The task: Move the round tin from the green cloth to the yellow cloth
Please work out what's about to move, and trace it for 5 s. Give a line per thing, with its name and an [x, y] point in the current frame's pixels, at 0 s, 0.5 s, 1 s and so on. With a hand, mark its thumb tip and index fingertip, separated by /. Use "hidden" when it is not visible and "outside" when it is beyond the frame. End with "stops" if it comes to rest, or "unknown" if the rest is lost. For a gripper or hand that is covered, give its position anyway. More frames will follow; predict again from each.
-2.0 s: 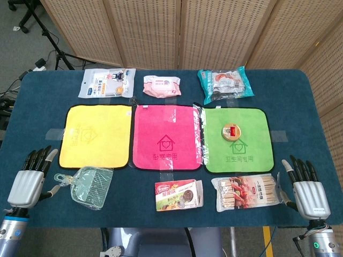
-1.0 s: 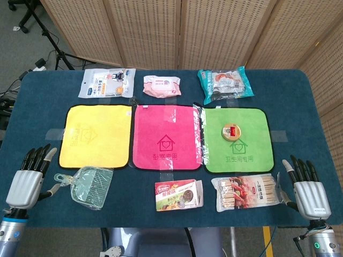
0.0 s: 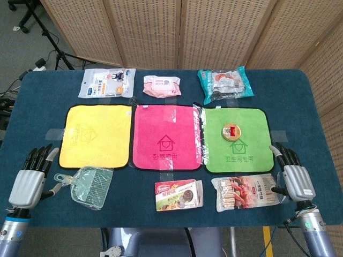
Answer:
small round tin: [231, 132] [231, 132] [231, 132] [231, 132] [228, 134] [223, 137] [218, 139] [214, 142] [208, 147] [200, 152] [194, 157]
left robot hand: [61, 184]/[58, 148] [63, 183]/[60, 148] [65, 183]/[62, 149] [66, 184]/[64, 149] stops
right robot hand: [266, 186]/[270, 146] [248, 160]/[255, 130] [234, 141]/[243, 117] [229, 138]/[239, 116] [222, 142]/[231, 120] [214, 145]/[222, 122] [208, 148]/[216, 125] [205, 152]/[212, 128] [200, 158]/[206, 134] [191, 163]/[197, 138] [183, 168]/[189, 142]

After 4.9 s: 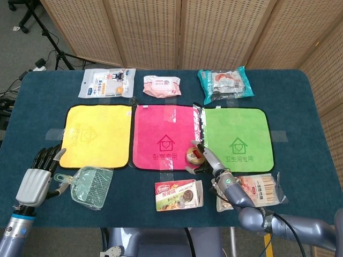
small round tin: [196, 156] [188, 163] stops
left robot hand: [68, 184]/[65, 149] [67, 184]/[65, 149] [66, 183]/[64, 148] [68, 184]/[66, 150] [70, 185]/[68, 151] [71, 186]/[70, 153] [72, 187]/[72, 153] [74, 186]/[74, 154] [92, 166]/[104, 139] [124, 152]/[145, 134] [169, 160]/[185, 149]
right robot hand: [185, 168]/[191, 141] [175, 172]/[181, 145] [179, 169]/[183, 141] [194, 170]/[196, 141] [217, 174]/[217, 142] [254, 183]/[254, 146] [268, 190]/[271, 156] [274, 191]/[278, 158] [278, 188]/[285, 155] [283, 184]/[292, 152] [290, 181]/[302, 149]

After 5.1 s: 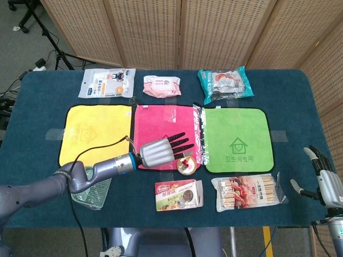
small round tin: [186, 165] [186, 165] [186, 165] [186, 165] [186, 163] [178, 157] [164, 149] [144, 146] [122, 155] [114, 150] [114, 150]
left robot hand: [179, 162]/[192, 153] [183, 169]/[195, 163] [183, 172]/[193, 169] [182, 172]/[192, 171] [180, 171]/[190, 171] [173, 165]/[181, 163] [159, 158]/[164, 154] [138, 153]/[142, 147] [114, 153]/[121, 141] [110, 145]/[124, 128] [116, 150]/[129, 126]

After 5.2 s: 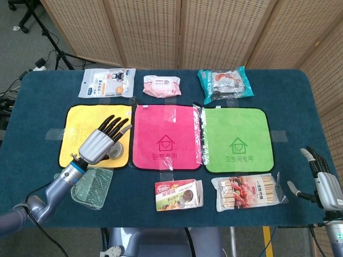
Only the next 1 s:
left robot hand: [118, 153]/[131, 125] [95, 170]/[99, 137] [75, 182]/[73, 146]

